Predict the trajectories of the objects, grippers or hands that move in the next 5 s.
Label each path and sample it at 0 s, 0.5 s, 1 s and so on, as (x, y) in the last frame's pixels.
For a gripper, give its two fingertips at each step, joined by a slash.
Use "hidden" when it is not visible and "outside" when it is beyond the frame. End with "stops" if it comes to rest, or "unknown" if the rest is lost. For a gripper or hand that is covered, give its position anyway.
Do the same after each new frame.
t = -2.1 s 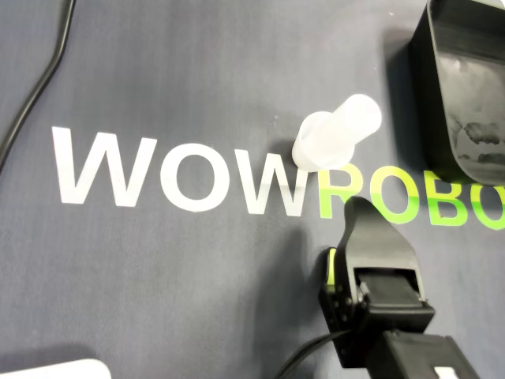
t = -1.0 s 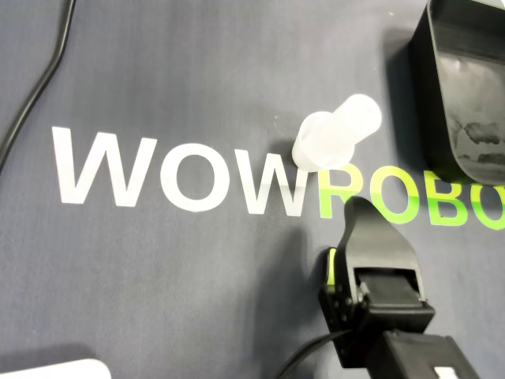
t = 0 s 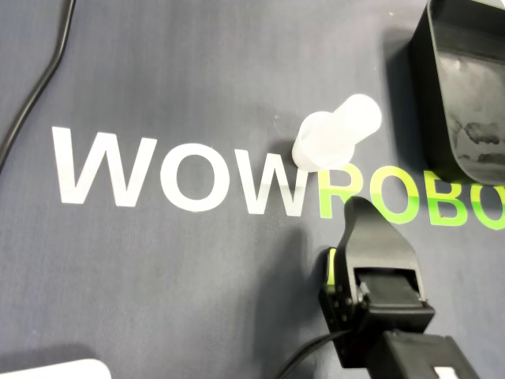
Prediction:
gripper: (329, 222)/(323, 252) (329, 222)/(323, 252) (329, 222)/(323, 252) (329, 222)/(323, 252) (329, 222)/(323, 252) (329, 222)/(323, 252) (329, 222)/(323, 252) (329, 222)/(323, 252) (329, 223)/(323, 253) (331, 220)/(325, 249) (350, 185)/(341, 216)

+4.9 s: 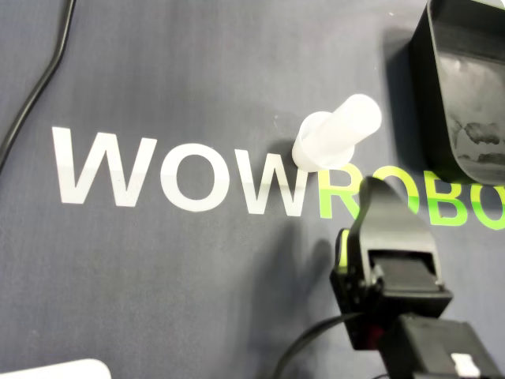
gripper: (343, 199)/(335, 229) (386, 125)/(374, 162) (441, 48)/(440, 91) outside (353, 67)/(392, 78) (328, 101)/(364, 109) (314, 100)/(349, 107) (301, 93)/(336, 97) (304, 94)/(334, 97) (316, 97)/(326, 98) (316, 97)/(322, 97)

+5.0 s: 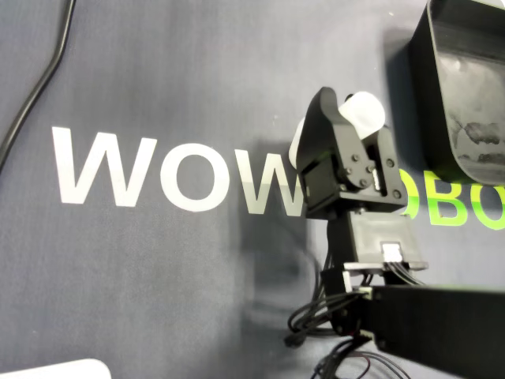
white plastic tube: (342, 128) (410, 76) (502, 8) hidden hidden hidden (473, 44) (398, 73) (383, 94) hidden hidden
gripper: (316, 97)/(322, 97) (364, 50)/(370, 51) outside outside outside outside outside (377, 9)/(383, 13) (349, 55)/(356, 56) (335, 65)/(342, 65) (314, 66)/(337, 68)

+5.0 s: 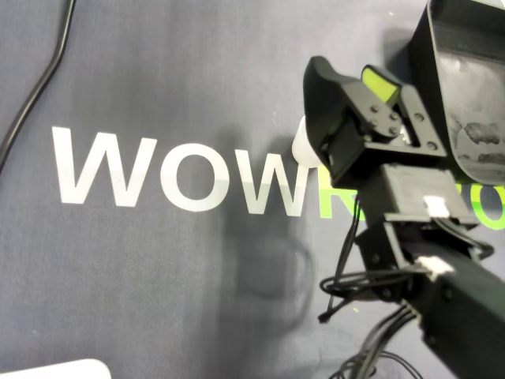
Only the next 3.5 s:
gripper: (314, 66)/(337, 68) outside (399, 101)/(383, 134) (330, 220)/(323, 248) stops

